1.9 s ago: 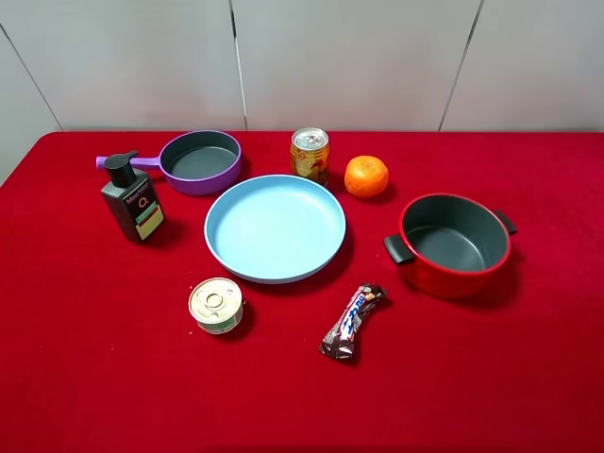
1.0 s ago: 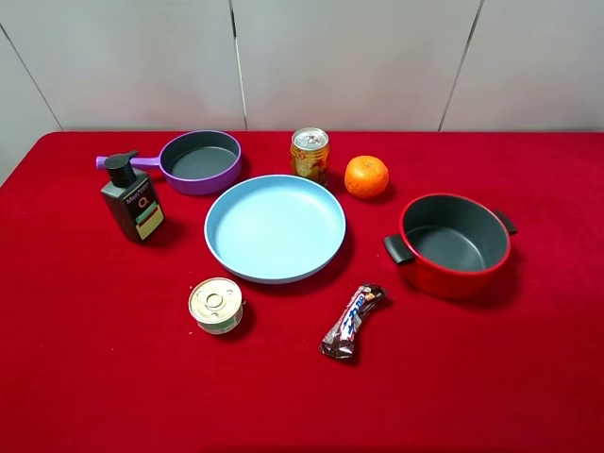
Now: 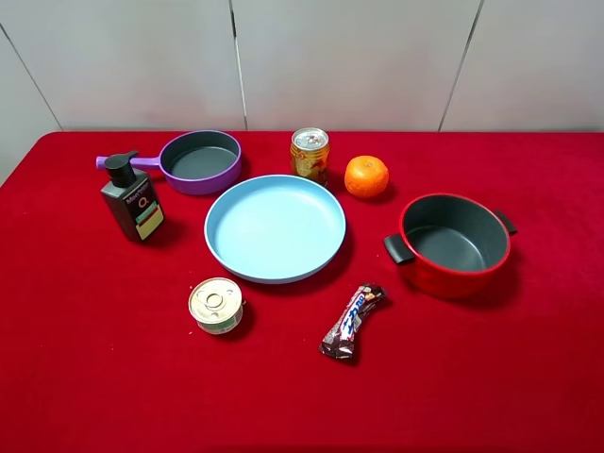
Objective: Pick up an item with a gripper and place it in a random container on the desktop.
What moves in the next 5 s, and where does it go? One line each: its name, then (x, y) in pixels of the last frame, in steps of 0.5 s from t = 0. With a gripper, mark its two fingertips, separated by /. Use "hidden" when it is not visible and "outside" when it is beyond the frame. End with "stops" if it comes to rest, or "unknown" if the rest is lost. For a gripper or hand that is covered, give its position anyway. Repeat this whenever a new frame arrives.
black robot gripper: outside outside outside outside (553, 144)/(595, 154) (461, 116)/(509, 121) (408, 90)/(443, 86) (366, 70)/(391, 63) (338, 65)/(355, 57) (316, 93)/(330, 86) (306, 111)/(319, 103)

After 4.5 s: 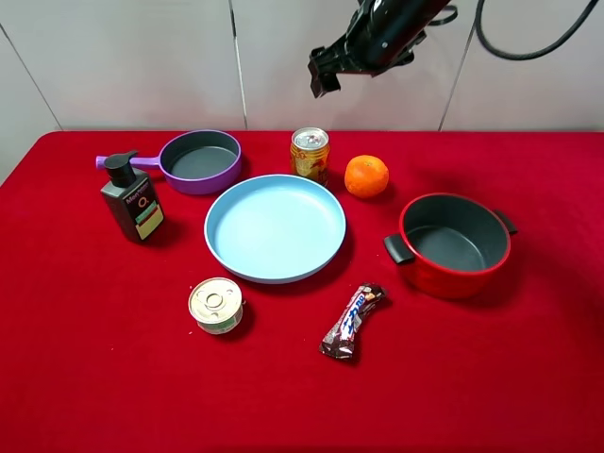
gold drink can: (310, 158) (309, 157) (309, 157) (310, 157) (311, 158) (316, 158) (318, 154) (319, 150) (322, 143) (333, 127) (336, 137)
black robot gripper: (315, 94)/(329, 87) (306, 112)/(319, 103) (296, 129)/(309, 120) (291, 150)/(305, 137) (292, 158)/(308, 142) (296, 157)/(315, 142) (298, 151)/(317, 137) (299, 146)/(318, 132) (302, 137)/(321, 124) (311, 121)/(333, 107) (312, 132)/(335, 115)

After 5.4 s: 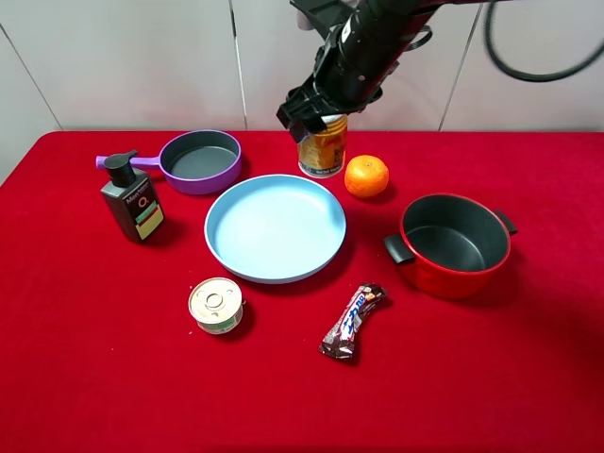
gold drink can: (322, 143) (379, 168) (433, 192) (448, 198) (460, 204) (454, 216) (448, 229) stops
black robot gripper: (297, 141)/(320, 122) (354, 165)/(374, 142) (407, 188)/(425, 161) (423, 193)/(439, 166) (437, 198)/(451, 171) (429, 210)/(444, 184) (422, 224)/(437, 198) (422, 227)/(438, 201) (423, 229)/(438, 203) (420, 230)/(432, 201) (417, 230)/(426, 198)

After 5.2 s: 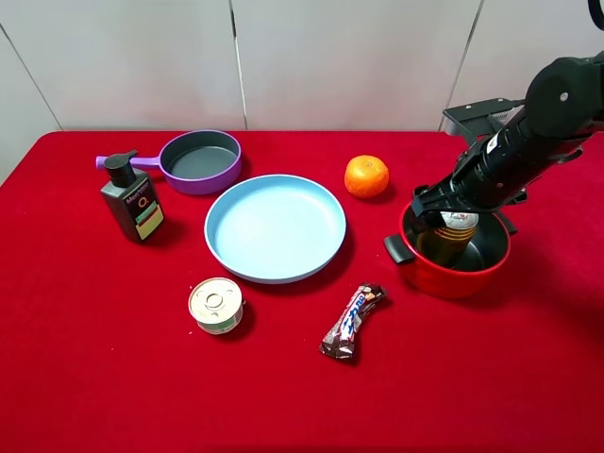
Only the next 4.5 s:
black robot gripper: (417, 230)/(426, 198) (430, 210)/(440, 175) (462, 210)/(478, 164) (504, 246)/(537, 207) (551, 285)/(585, 250) (580, 308)/(602, 274) outside outside outside outside

